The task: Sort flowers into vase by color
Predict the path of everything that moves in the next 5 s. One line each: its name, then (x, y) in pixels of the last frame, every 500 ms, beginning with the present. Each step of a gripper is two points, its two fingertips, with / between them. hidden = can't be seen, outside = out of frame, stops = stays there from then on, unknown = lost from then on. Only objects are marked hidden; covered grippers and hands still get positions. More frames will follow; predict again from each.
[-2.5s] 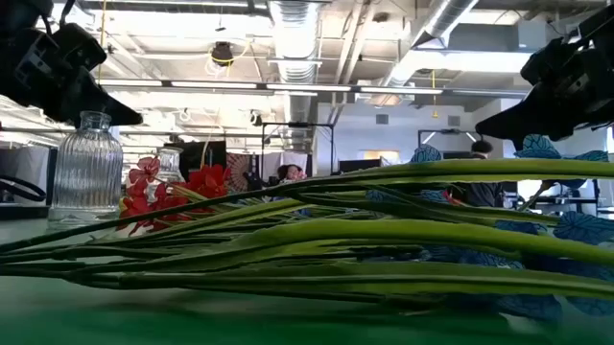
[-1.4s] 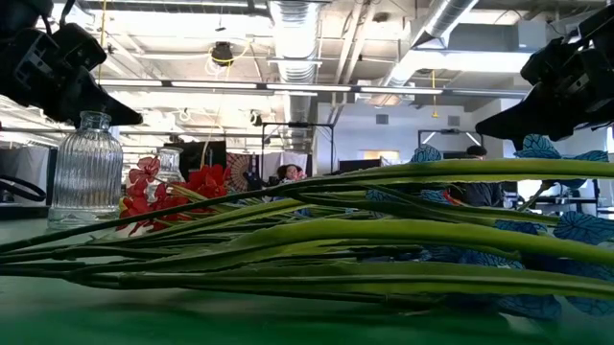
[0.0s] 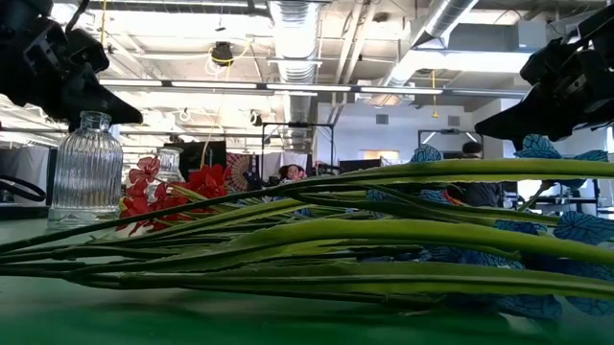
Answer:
red flower sprig: (197, 196) (197, 196) (197, 196) (197, 196) (197, 196) (197, 196) (197, 196) (205, 192) (224, 160) (215, 93) (178, 52)
robot's left gripper: (138, 118)/(138, 118) (156, 70)/(156, 70) (204, 43)/(204, 43) (286, 22)/(286, 22) (341, 92)/(339, 89) (333, 178)/(328, 179) (322, 212)/(318, 214) (303, 235)/(299, 239) (304, 194)/(304, 194) (252, 104)/(251, 105) (205, 61)/(205, 61)
robot's right gripper: (476, 135)/(475, 137) (471, 112)/(470, 114) (470, 61)/(469, 63) (466, 48)/(465, 50) (452, 55)/(450, 57) (452, 63)/(445, 73) (451, 66)/(442, 80) stops

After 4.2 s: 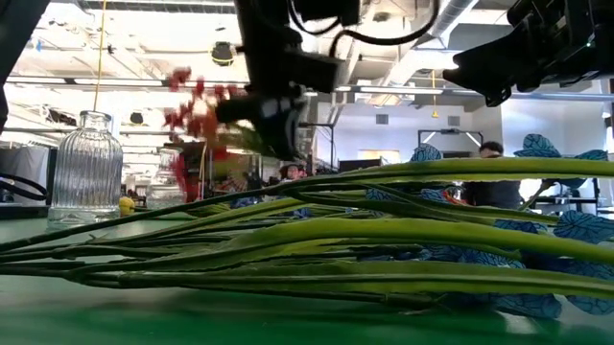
red flower sprig: (233, 140) (203, 61) (162, 45) (120, 29) (104, 29) (106, 38) (103, 36) (100, 34) (92, 33) stops
robot's left gripper: (287, 156)/(287, 157) (236, 88)/(235, 88) (181, 54)/(181, 54) (141, 47)/(141, 47) (127, 69)/(127, 69) (132, 66)/(132, 66) (137, 65)/(137, 65) (123, 59)/(123, 59) (116, 61)/(116, 61) stops
robot's right gripper: (451, 62)/(441, 76) (451, 63)/(441, 77) (451, 63)/(441, 77) (451, 63)/(441, 77) (452, 71)/(442, 84) (448, 74)/(440, 87) stops

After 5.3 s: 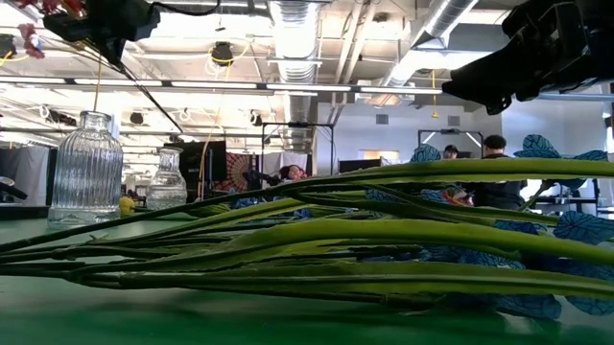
red flower sprig: (87, 37) (92, 34) (105, 35) (120, 36) (138, 38) (151, 41) (153, 42) (168, 44) (192, 44) (212, 37) (215, 3)
robot's left gripper: (114, 64)/(114, 64) (120, 63)/(120, 63) (132, 60)/(132, 60) (150, 61)/(150, 61) (169, 63)/(169, 63) (181, 62)/(181, 62) (182, 61)/(182, 61) (188, 61)/(177, 68) (193, 26)/(179, 42) outside (190, 5)/outside
robot's right gripper: (449, 76)/(441, 89) (444, 60)/(437, 75) (350, 72)/(353, 81) (264, 69)/(267, 80) (218, 80)/(223, 91) (216, 100)/(224, 109) (219, 106)/(224, 111) (225, 112)/(225, 113) (242, 118)/(242, 119) (235, 76)/(236, 78) (214, 30)/(214, 32)

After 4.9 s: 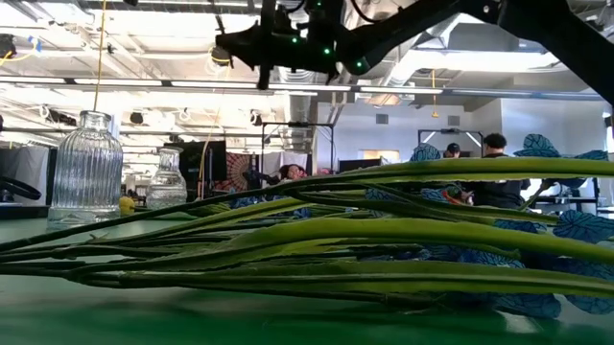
red flower sprig: (216, 3) (210, 3) (210, 3) (210, 3) (210, 3) (211, 3) (203, 10) (189, 21) (184, 28) (179, 34) (189, 55)
robot's left gripper: outside (201, 5)/outside (218, 10)/outside outside outside outside (209, 14)/(209, 14) (188, 64)/(188, 64) (181, 82)/(181, 82) (180, 87)/(180, 87) (184, 107)/(184, 107)
robot's right gripper: (217, 35)/(217, 37) (209, 21)/(209, 23) (208, 20)/(208, 22) (208, 21)/(208, 23) (208, 17)/(208, 22) (211, 17)/(210, 27) (239, 54)/(235, 82) (262, 106)/(262, 128) (319, 68)/(313, 93) (343, 50)/(336, 77) (345, 59)/(339, 84)

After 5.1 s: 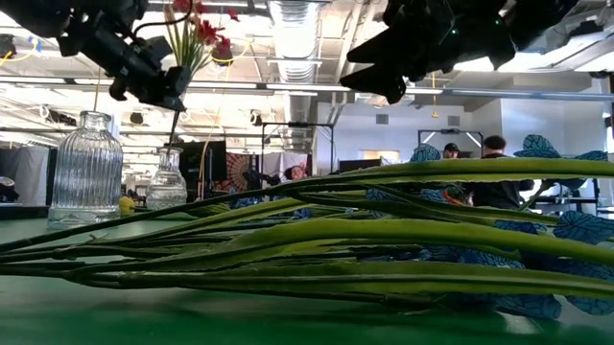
red flower sprig: (190, 58) (194, 68) (193, 91) (194, 98) (196, 98) (200, 98) stops
robot's left gripper: (184, 110)/(184, 110) (185, 120)/(185, 120) (176, 130)/(182, 129) (159, 136)/(165, 134) (160, 137)/(164, 133) (168, 95)/(165, 85) (169, 25)/(157, 4) (170, 11)/outside (171, 9)/outside (175, 14)/outside (175, 15)/outside
robot's right gripper: (345, 59)/(339, 84) (347, 62)/(340, 87) (347, 66)/(342, 92) (347, 69)/(343, 97) (353, 83)/(349, 110) (352, 82)/(348, 108) (366, 82)/(356, 110) (473, 166)/(474, 172) (501, 214)/(520, 210) (513, 230)/(530, 227) (526, 229)/(527, 229)

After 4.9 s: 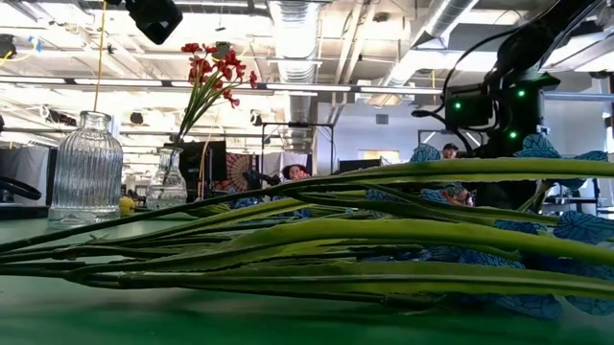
red flower sprig: (456, 203) (448, 185) (412, 107) (362, 29) (324, 20) (286, 11) (281, 16) (276, 20) stops
robot's left gripper: (175, 15)/outside (169, 20)/(153, 1) (173, 19)/(157, 1) (238, 18)/outside (275, 34)/(269, 17) (277, 35)/(273, 19) (277, 37)/(273, 21) (278, 45)/(276, 30) (278, 45)/(277, 35) (277, 38)/(277, 38) (276, 34)/(276, 34)
robot's right gripper: (525, 229)/(528, 228) (508, 209)/(509, 209) (442, 117)/(442, 117) (373, 33)/(373, 34) (323, 11)/(323, 12) (283, 35)/(283, 36) (273, 49)/(273, 50) (274, 53)/(274, 54) (274, 53)/(274, 54) (273, 50)/(274, 53) (275, 35)/(276, 51)

